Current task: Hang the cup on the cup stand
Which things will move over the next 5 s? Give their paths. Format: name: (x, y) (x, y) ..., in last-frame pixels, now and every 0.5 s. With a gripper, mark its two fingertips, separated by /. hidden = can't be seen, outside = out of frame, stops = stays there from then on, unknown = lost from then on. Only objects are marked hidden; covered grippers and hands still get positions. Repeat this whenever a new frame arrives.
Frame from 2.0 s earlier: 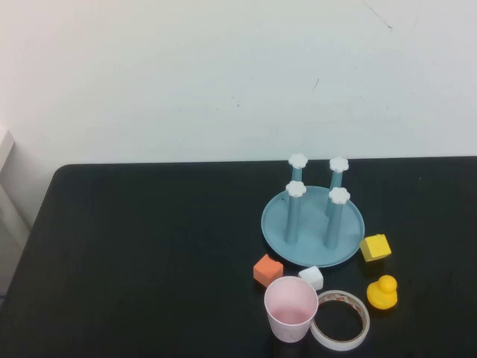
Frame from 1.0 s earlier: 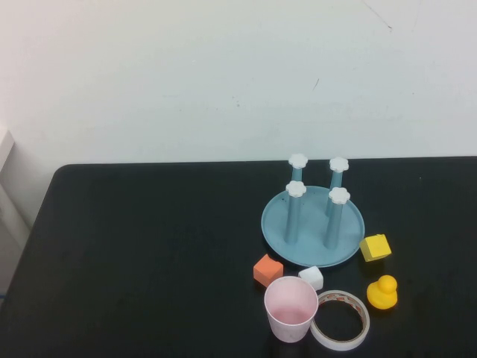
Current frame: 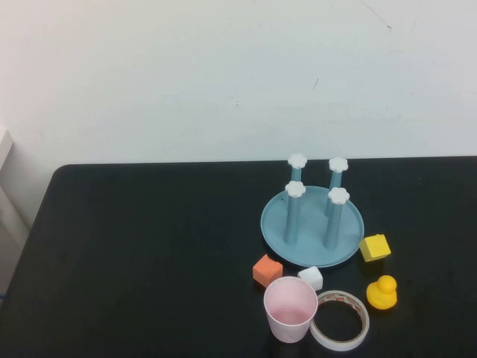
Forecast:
pink plastic cup: (291, 309) (291, 309) (291, 309) (291, 309) (290, 305) (289, 286) (287, 266) (265, 232) (268, 205) (284, 164) (289, 144)
robot's left gripper: outside (61, 277)/(61, 277) (166, 254)/(167, 254) (246, 269)/(253, 276) (259, 288)/(292, 305) (261, 307)/(273, 312) (275, 261)/(275, 262) (248, 220)/(249, 220) (247, 177)/(248, 178) (262, 127)/(263, 128) (270, 123)/(271, 123)

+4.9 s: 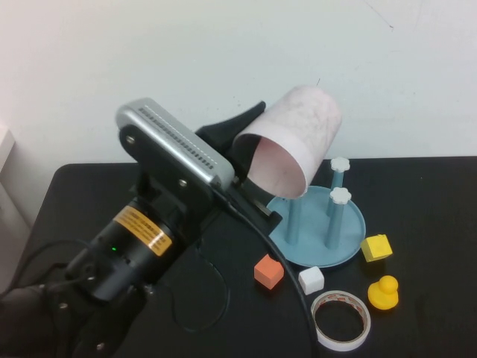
pink plastic cup: (288, 142) (292, 154) (297, 167) (297, 164) (296, 162) (295, 160) (292, 157) (292, 155) (298, 139) (310, 99) (304, 119)
robot's left gripper: (265, 114)/(266, 115) (278, 144)/(279, 145) (278, 142)/(279, 142) (277, 138)/(278, 139) (277, 136)/(278, 137) (277, 137)/(278, 138) (276, 132)/(277, 133) (275, 131)/(276, 132) (262, 135)/(281, 148) (245, 135)/(278, 160) (154, 224)/(154, 224)
robot's right gripper: outside outside outside (416, 194)/(416, 235) (314, 130)/(325, 167) (321, 120)/(333, 159) (297, 109)/(312, 151) (295, 109)/(310, 151) (292, 113)/(311, 149) (299, 51)/(332, 60) (285, 109)/(317, 94)

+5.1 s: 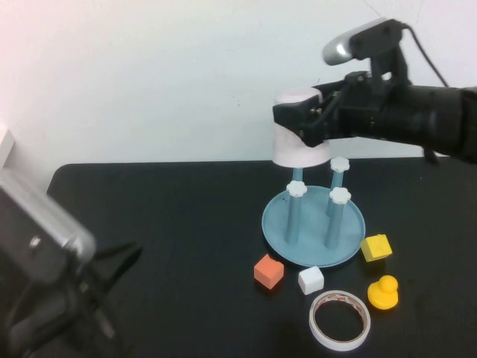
pink plastic cup: (301, 128) (290, 125) (293, 145) (291, 181) (301, 181) stops
robot's left gripper: (135, 250)/(135, 250) (80, 321)/(81, 321) (70, 337)/(71, 337) (65, 348)/(65, 348) (0, 355)/(0, 355) (26, 346)/(26, 346) (30, 349)/(30, 349) stops
robot's right gripper: (278, 110)/(309, 95) (268, 115)/(295, 95) (272, 132)/(299, 115) (271, 137)/(304, 122) (279, 65)/(285, 62) (378, 92)/(378, 92) outside outside outside outside outside

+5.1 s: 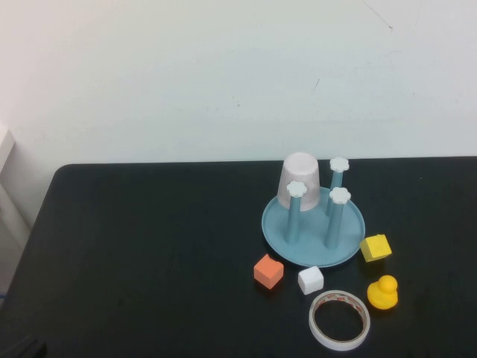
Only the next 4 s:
robot's left gripper: (30, 349)/(30, 349) (30, 349)/(30, 349) (32, 351)/(32, 351) outside outside outside outside stops

